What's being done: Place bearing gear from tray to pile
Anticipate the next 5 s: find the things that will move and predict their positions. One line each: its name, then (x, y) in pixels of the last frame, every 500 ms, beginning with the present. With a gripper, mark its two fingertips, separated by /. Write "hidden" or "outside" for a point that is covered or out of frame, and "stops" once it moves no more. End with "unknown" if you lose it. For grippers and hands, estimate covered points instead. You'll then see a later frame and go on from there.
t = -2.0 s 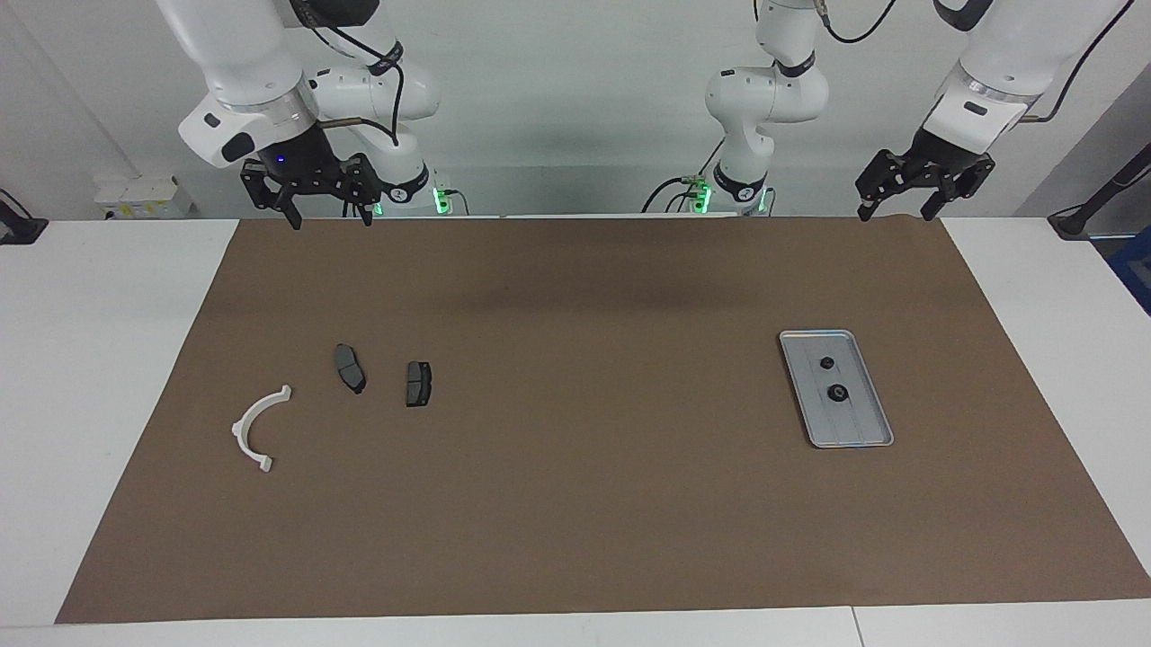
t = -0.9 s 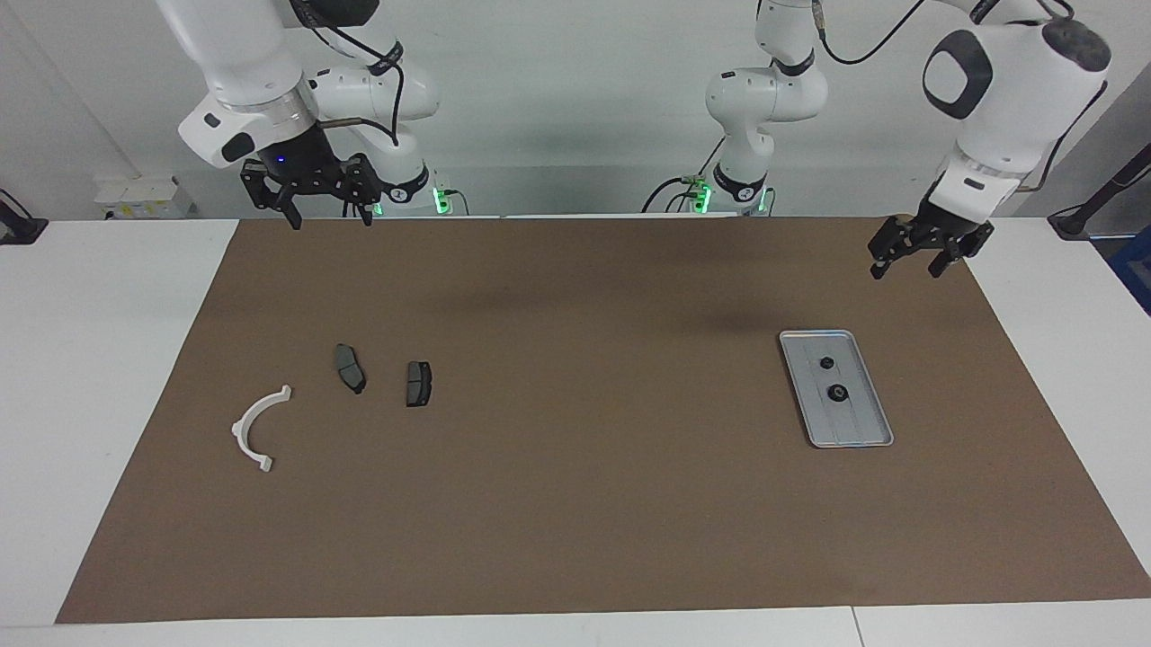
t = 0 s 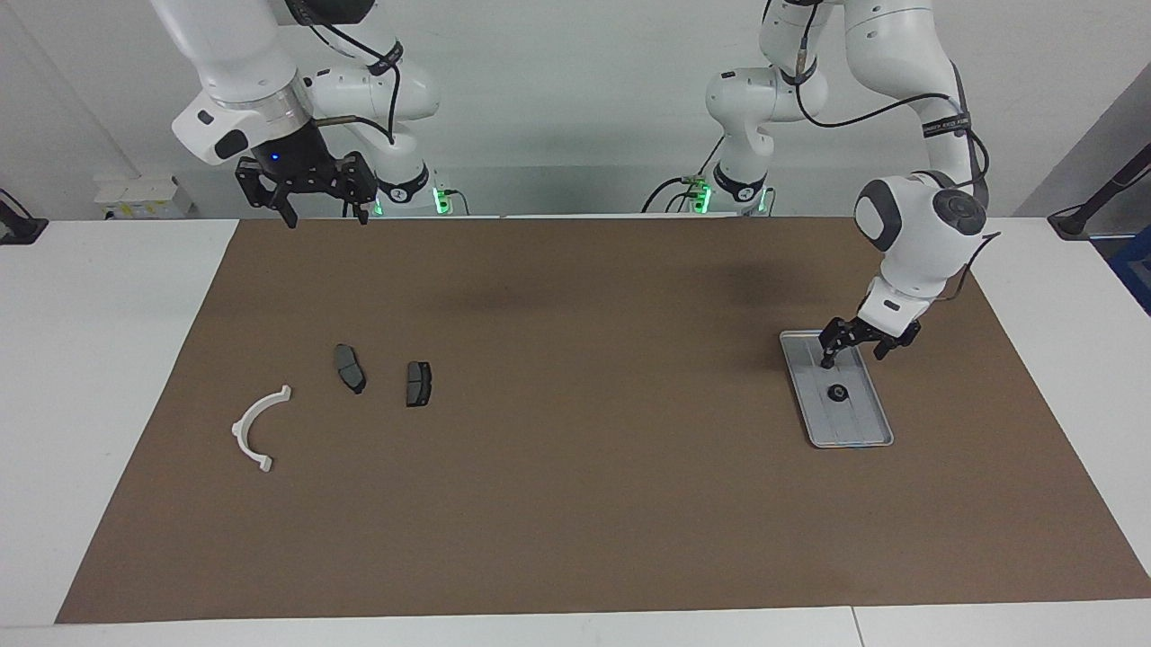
small black bearing gear: (827, 363) (827, 363) (827, 363) (827, 363) (827, 363) (827, 363) (824, 365) (817, 345) (701, 329) (646, 345) (633, 361)
robot's left gripper: (831, 360)/(877, 357) (817, 357)/(862, 354) (797, 356)/(842, 354) (801, 358)/(842, 355) (803, 361)/(843, 358) (805, 363)/(838, 361) (816, 366)/(828, 365) (835, 348)/(848, 347) (669, 328)/(681, 326) (635, 344)/(646, 341) (624, 363)/(635, 360)
robot's right gripper: (295, 222)/(361, 220) (294, 221)/(361, 218) (294, 221)/(360, 218) (292, 222)/(359, 219) (282, 224)/(348, 222) (276, 225)/(342, 223) (277, 225)/(343, 223) (276, 225)/(343, 223) (277, 225)/(343, 224) (296, 272)/(359, 270) (336, 340)/(392, 338)

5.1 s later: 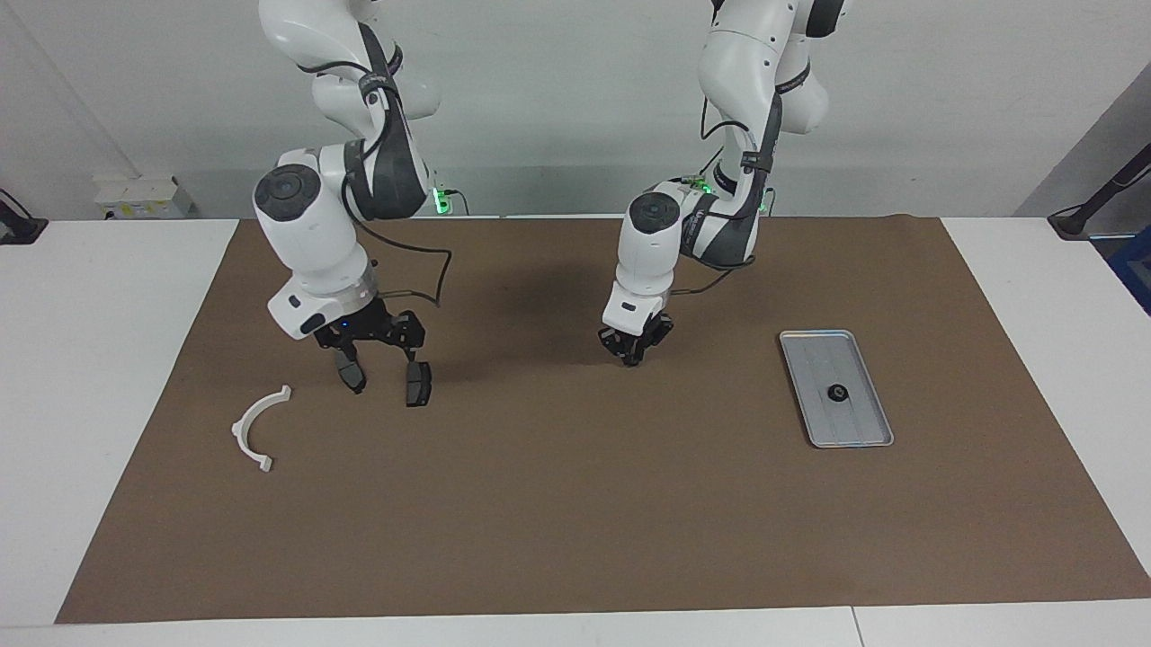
large black bearing gear: (838, 392) (838, 392) (838, 392) (838, 392) (838, 392) (838, 392) (838, 392) (838, 392) (838, 392) (849, 370) (860, 348)
robot's left gripper: (625, 363)/(636, 360) (625, 365)/(636, 362) (618, 368)/(660, 356) (783, 352)/(835, 344) (856, 361)/(907, 358) (842, 397)/(886, 394) (830, 394)/(872, 391) (820, 392)/(862, 390) (828, 395)/(847, 394) (839, 390)/(857, 390) (875, 341)/(894, 341)
robot's right gripper: (355, 357)/(410, 357) (403, 380)/(454, 381) (423, 375)/(474, 377) (483, 352)/(532, 359) (559, 334)/(605, 348) (602, 342)/(647, 357) (613, 343)/(656, 358) (610, 359)/(649, 373) (609, 367)/(649, 381) stops

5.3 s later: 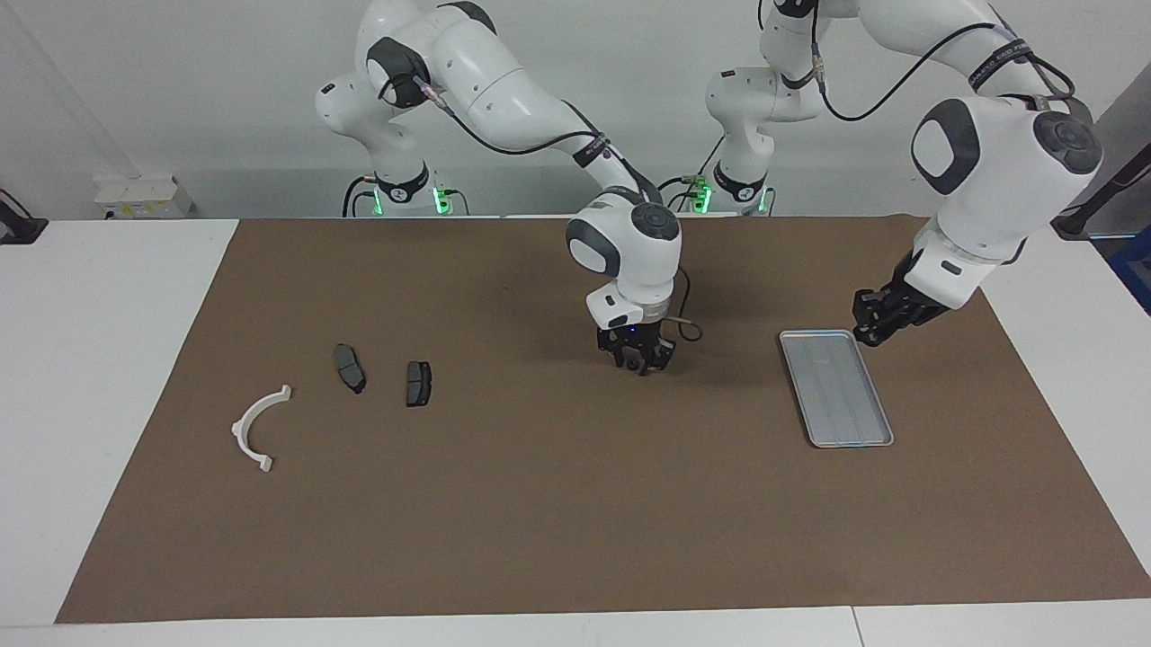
small black bearing gear: (633, 365) (630, 367) (561, 376) (376, 402) (347, 429) (331, 447) stops
large black bearing gear: (867, 336) (837, 336) (817, 340) (643, 330) (625, 344) (612, 352) stops
robot's left gripper: (845, 337)/(865, 335) (837, 337)/(857, 335) (816, 342)/(835, 339) (637, 334)/(655, 329) (617, 356)/(634, 350) (603, 358)/(619, 352) (602, 361)/(617, 356) (598, 364)/(623, 355) (667, 353)/(715, 338) (892, 286)/(948, 272) (889, 233)/(946, 223)
robot's right gripper: (625, 368)/(640, 373) (623, 367)/(637, 372) (546, 377)/(562, 381) (365, 404)/(384, 403) (324, 438)/(342, 434) (322, 458)/(339, 454) (315, 460)/(343, 453) (308, 446)/(364, 430) (364, 398)/(421, 391) (508, 350)/(559, 360) (588, 346)/(633, 361)

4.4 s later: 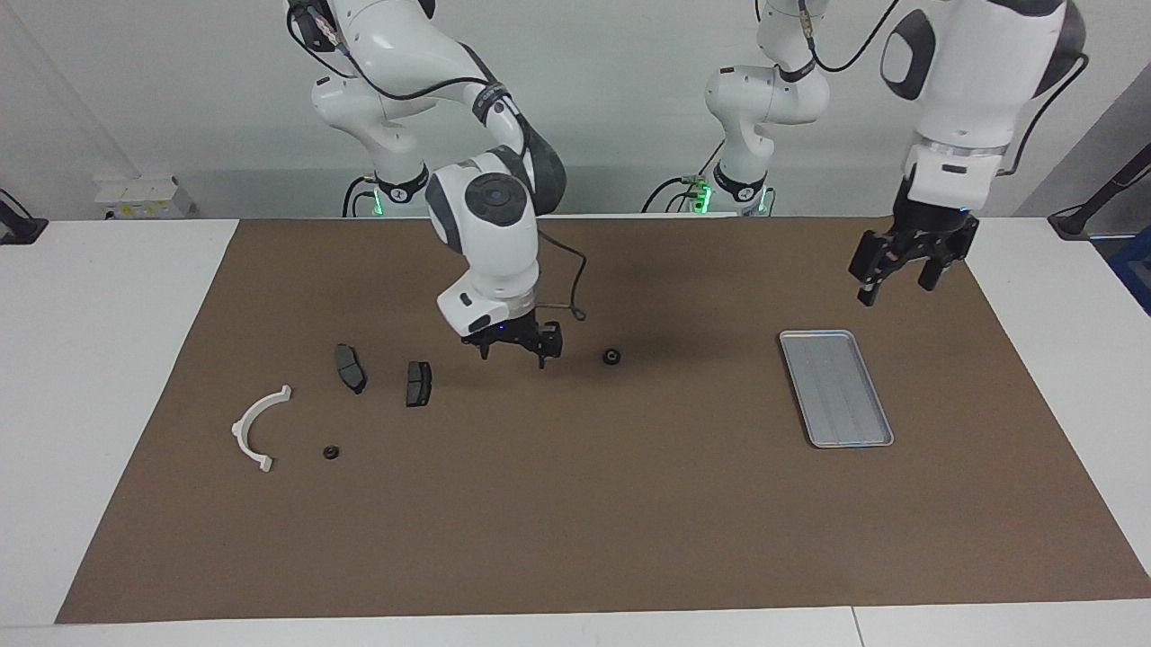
large black bearing gear: (611, 356) (611, 356) (611, 356) (611, 356) (615, 357) (608, 359) (519, 384) (391, 421) (381, 442) stops
robot's left gripper: (868, 301)/(923, 287) (894, 233)/(952, 223) (889, 234)/(947, 225) (901, 234)/(958, 224) (895, 233)/(953, 224) (893, 231)/(951, 222) (885, 225)/(944, 219) stops
robot's right gripper: (487, 356)/(539, 365) (580, 342)/(626, 357) (595, 357)/(640, 372) (589, 355)/(632, 370) (604, 357)/(629, 365) (608, 359)/(624, 365) (515, 375)/(535, 378) (373, 424)/(395, 421) (371, 446)/(391, 442) (375, 451)/(395, 447) (352, 448)/(406, 439)

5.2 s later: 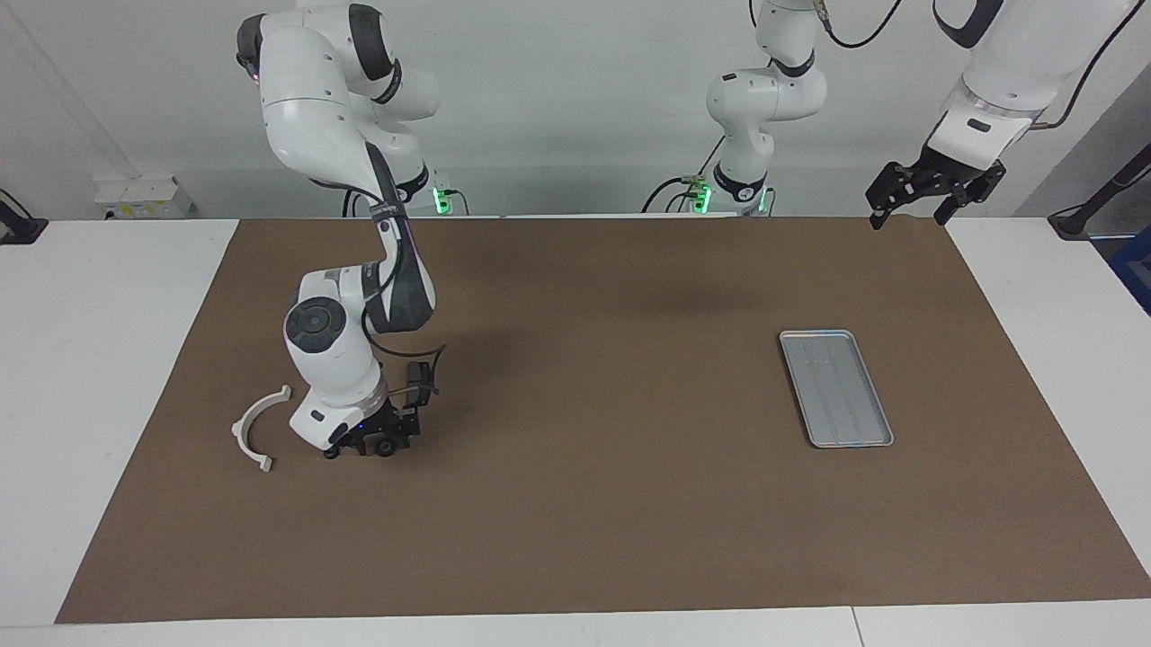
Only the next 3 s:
robot's right gripper: (344, 442)/(401, 433) (341, 439)/(398, 429) (319, 415)/(379, 408) (292, 268)/(358, 263) (288, 196)/(356, 193) (289, 193)/(356, 191) (284, 184)/(353, 181)

